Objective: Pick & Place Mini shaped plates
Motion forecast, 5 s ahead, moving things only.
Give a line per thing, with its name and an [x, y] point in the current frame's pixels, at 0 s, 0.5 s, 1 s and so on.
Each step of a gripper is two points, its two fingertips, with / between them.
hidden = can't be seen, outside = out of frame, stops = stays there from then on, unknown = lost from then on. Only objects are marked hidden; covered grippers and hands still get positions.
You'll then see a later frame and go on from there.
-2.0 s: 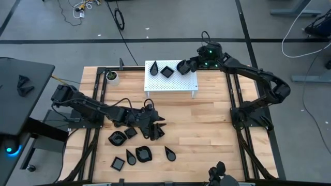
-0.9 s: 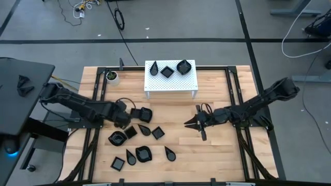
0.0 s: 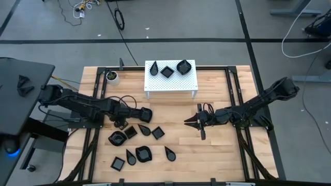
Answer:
black teardrop plate: hidden hidden [138, 101] [148, 76] [152, 67] stops
robot's left gripper: [118, 119]/[120, 122] [118, 120]/[118, 120] [138, 98]/[138, 98] [151, 68]/[151, 68] [151, 68]/[151, 68] [151, 68]/[151, 68] [150, 68]/[151, 68] [150, 66]/[153, 68] [147, 85]/[148, 87] [138, 107]/[140, 110] [129, 113]/[131, 115]
robot's right gripper: [184, 124]/[184, 122] [184, 124]/[184, 122] [184, 121]/[184, 119] [184, 121]/[184, 119] [184, 121]/[184, 119] [184, 121]/[184, 119] [184, 121]/[184, 119] [184, 121]/[184, 119] [184, 121]/[184, 119] [180, 123]/[180, 121] [165, 127]/[166, 125]

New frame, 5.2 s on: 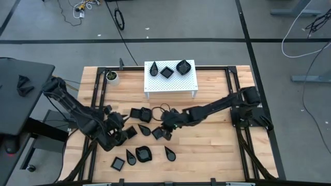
black square plate: [158, 133] [158, 134] [159, 135] [159, 134] [160, 134] [161, 133] [159, 129] [168, 83] [168, 72] stops
robot's right gripper: [160, 128]/[161, 125] [160, 133]/[162, 129] [160, 131]/[161, 130] [161, 129]/[161, 129] [161, 130]/[162, 127] [163, 131]/[164, 128] [160, 125]/[160, 125] [172, 74]/[172, 74] [172, 69]/[172, 69] [169, 70]/[171, 68] [164, 79]/[166, 75]

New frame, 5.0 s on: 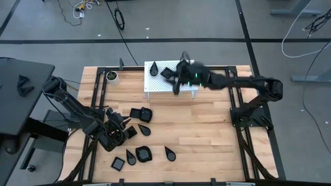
black leaf-shaped plate: [144, 154] [144, 154] [144, 154] [144, 154] [144, 154] [146, 155] [149, 149] [166, 106] [182, 65] stops
robot's left gripper: [130, 117]/[131, 119] [130, 117]/[132, 119] [132, 123]/[133, 125] [132, 129]/[133, 131] stops
robot's right gripper: [164, 79]/[166, 75] [166, 137]/[166, 134] [152, 145]/[154, 139] [145, 148]/[146, 142] [147, 150]/[148, 146] [148, 150]/[148, 148] [149, 145]/[149, 145] [175, 83]/[175, 83] [189, 65]/[189, 65] [189, 65]/[193, 66] [174, 84]/[179, 79]

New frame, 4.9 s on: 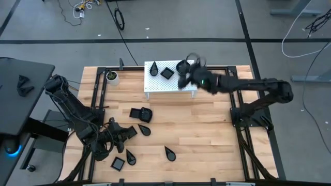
black leaf-shaped plate: hidden hidden [117, 138] [117, 138] [117, 138] [119, 139] [127, 141] [138, 144] [152, 144] [154, 143] [156, 143]
robot's left gripper: [132, 130]/[133, 132] [130, 137]/[131, 139] [115, 141]/[116, 143] [110, 125]/[115, 131] [111, 131]/[115, 136] [115, 135]/[117, 138] [116, 136]/[116, 136] [137, 139]/[137, 139] [149, 138]/[149, 138] [151, 138]/[151, 138] [153, 136]/[154, 137]
robot's right gripper: [178, 72]/[184, 69] [169, 135]/[171, 128] [163, 147]/[165, 141] [163, 147]/[165, 141] [163, 147]/[165, 141] [163, 147]/[165, 141] [163, 148]/[165, 142] [170, 148]/[172, 142] [159, 143]/[161, 136] [157, 140]/[159, 135] [159, 137]/[160, 137]

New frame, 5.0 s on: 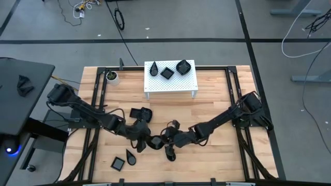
black leaf-shaped plate: [156, 143] [174, 123] [184, 66] stops
black teardrop plate: [170, 154] [170, 154] [170, 154] [170, 154] [170, 154] [170, 154] [170, 154] [168, 142] [163, 114] [158, 85] [154, 68]
robot's left gripper: [153, 136]/[154, 137] [153, 130]/[153, 137] [150, 135]/[151, 142] [149, 137]/[150, 144] [149, 137]/[150, 144] [149, 138]/[150, 145] [148, 139]/[150, 146] [149, 139]/[150, 146] [149, 138]/[150, 145] [149, 123]/[151, 130] [144, 108]/[147, 113]
robot's right gripper: [159, 137]/[160, 137] [178, 120]/[178, 120] [189, 69]/[190, 70] [187, 67]/[188, 68] [184, 66]/[188, 68] [170, 104]/[172, 100] [172, 153]/[173, 149] [169, 152]/[170, 148] [163, 132]/[163, 132] [153, 68]/[154, 68] [156, 66]/[157, 65]

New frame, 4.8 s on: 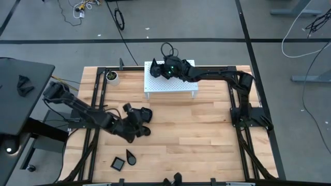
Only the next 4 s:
black square plate: [118, 164] [118, 164] [118, 164] [118, 164] [118, 164] [118, 164] [118, 164] [118, 164] [121, 139]
robot's left gripper: [145, 111]/[148, 117] [143, 108]/[146, 114] [124, 116]/[128, 120] [117, 138]/[119, 143] [111, 149]/[114, 154] [108, 158]/[112, 162] [112, 161]/[116, 164] [117, 159]/[118, 159] [121, 132]/[121, 133]
robot's right gripper: [156, 65]/[156, 65] [153, 65]/[157, 63] [149, 93]/[151, 88] [150, 104]/[151, 100] [154, 109]/[155, 105] [159, 106]/[160, 103] [163, 108]/[164, 104] [168, 111]/[170, 107] [181, 115]/[183, 112]

